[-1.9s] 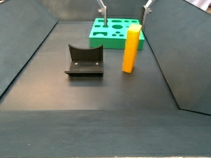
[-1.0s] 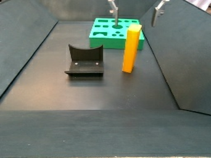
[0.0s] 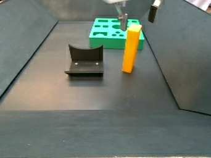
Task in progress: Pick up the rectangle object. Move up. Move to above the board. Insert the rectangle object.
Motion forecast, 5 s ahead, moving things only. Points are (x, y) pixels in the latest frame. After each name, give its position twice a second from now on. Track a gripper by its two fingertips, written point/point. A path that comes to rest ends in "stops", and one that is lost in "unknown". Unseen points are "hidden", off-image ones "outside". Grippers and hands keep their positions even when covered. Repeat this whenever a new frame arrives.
yellow rectangular block: (132, 48) (132, 48) (132, 48) (132, 48) (132, 48) (132, 48) (131, 48) (131, 47) (131, 47) (133, 38) (135, 20)
gripper: (125, 29)/(149, 22) (129, 30)/(148, 21) (139, 28)/(151, 17) (137, 29)/(147, 19) (126, 32)/(137, 22) (128, 38)/(137, 27) (132, 38)/(136, 33) (132, 36)/(136, 31) (133, 38)/(137, 33) (134, 28)/(138, 23) (136, 6)/(140, 2)

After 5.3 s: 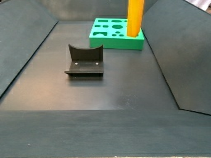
yellow rectangular block: (136, 7) (137, 4) (137, 2) (137, 2) (137, 2) (137, 2) (137, 2) (137, 2) (137, 2) (135, 1) (126, 0)

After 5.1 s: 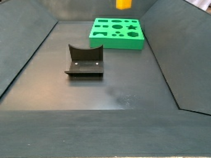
yellow rectangular block: (124, 0) (119, 0) (119, 0) (118, 0) (116, 0) (112, 0) (107, 0) (106, 0) (104, 0) (103, 1) (102, 1)

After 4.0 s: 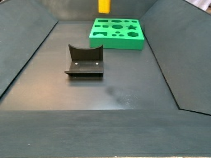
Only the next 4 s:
yellow rectangular block: (104, 0) (103, 1) (102, 1) (101, 2) (102, 4) (103, 7) (103, 10) (104, 12) (104, 12)
gripper: outside outside outside outside outside outside (99, 4)/(107, 4) stops

